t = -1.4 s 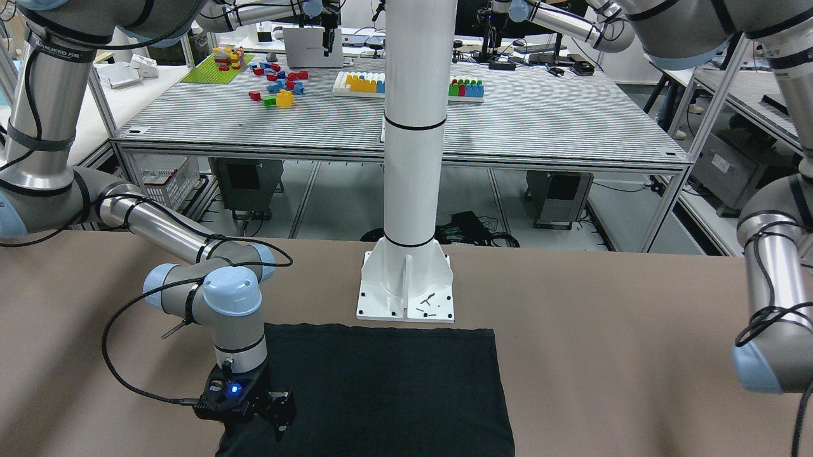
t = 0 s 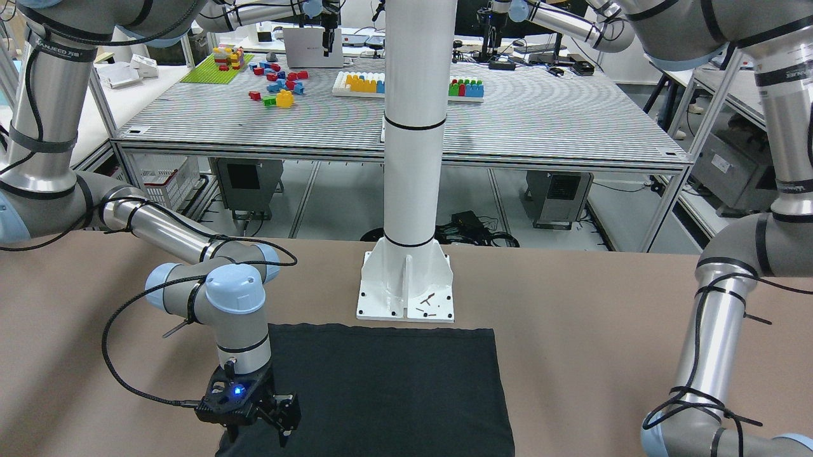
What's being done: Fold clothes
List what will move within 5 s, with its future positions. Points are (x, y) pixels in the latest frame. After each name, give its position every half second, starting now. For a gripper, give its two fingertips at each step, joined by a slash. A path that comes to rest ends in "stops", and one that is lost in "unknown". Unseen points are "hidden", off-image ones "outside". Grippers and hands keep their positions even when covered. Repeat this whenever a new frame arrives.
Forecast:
left gripper: (234, 441)/(283, 446) (232, 441)/(281, 446) (229, 444)/(279, 449) (225, 447)/(276, 452) (222, 449)/(273, 454) (222, 449)/(274, 454) (227, 444)/(278, 451) (237, 434)/(285, 444) (247, 425)/(292, 437) (242, 373)/(271, 387) (243, 348)/(265, 360)
right gripper: outside outside outside outside outside outside outside outside (455, 443)/(497, 453) (472, 396)/(507, 408) (473, 380)/(506, 392)

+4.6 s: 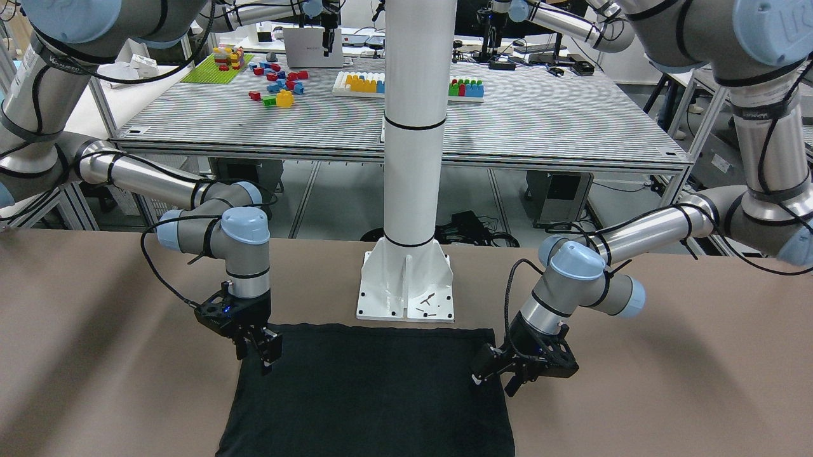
left gripper: (240, 358)/(266, 373) (244, 345)/(265, 356) (248, 331)/(265, 338) (252, 320)/(264, 324) (256, 322)/(261, 324) (262, 318)/(266, 319) (267, 313)/(271, 314) stops
right gripper: (476, 382)/(509, 395) (472, 380)/(505, 392) (467, 378)/(500, 389) (463, 376)/(497, 386) (462, 376)/(496, 386) (475, 369)/(505, 377) (488, 343)/(517, 350) (490, 334)/(512, 340) (491, 330)/(504, 336) (494, 331)/(501, 335) (494, 329)/(498, 331)

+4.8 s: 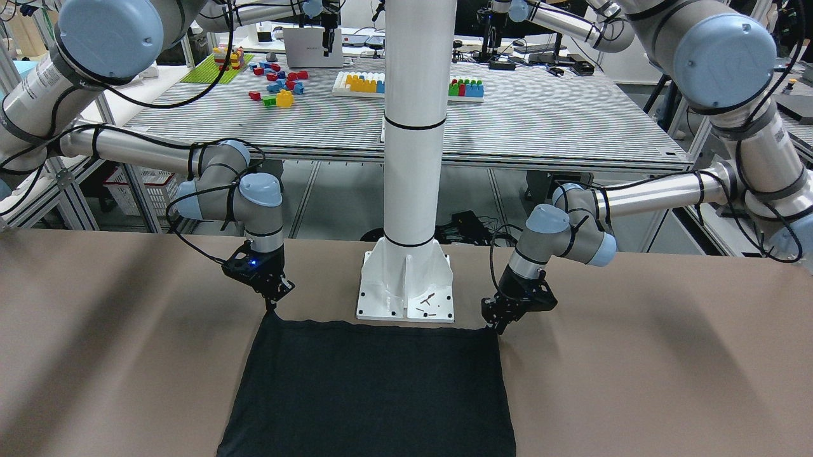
black folded garment: (371, 391) (371, 391) (371, 391) (371, 389) (370, 403) (370, 425) (371, 449) hidden hidden hidden hidden
left gripper: (268, 311)/(272, 312) (269, 310)/(273, 311) (269, 309)/(273, 310) (268, 314)/(273, 315) (248, 348)/(253, 348) (232, 372)/(238, 372) outside outside outside outside outside
right gripper: (495, 331)/(499, 334) (492, 327)/(496, 329) (489, 323)/(493, 324) (493, 329)/(497, 331) (503, 357)/(507, 359) (509, 377)/(513, 380) outside outside outside outside outside

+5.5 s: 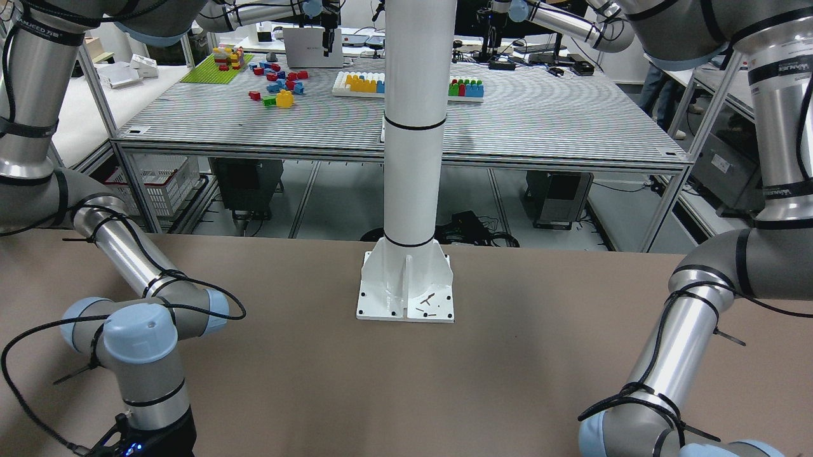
left gripper: outside outside outside (222, 456)/(232, 456) (283, 363)/(290, 361) (348, 263)/(352, 258) (353, 271)/(357, 266) (342, 297)/(351, 293) (291, 338)/(322, 345) (288, 344)/(321, 351) (288, 347)/(322, 354)

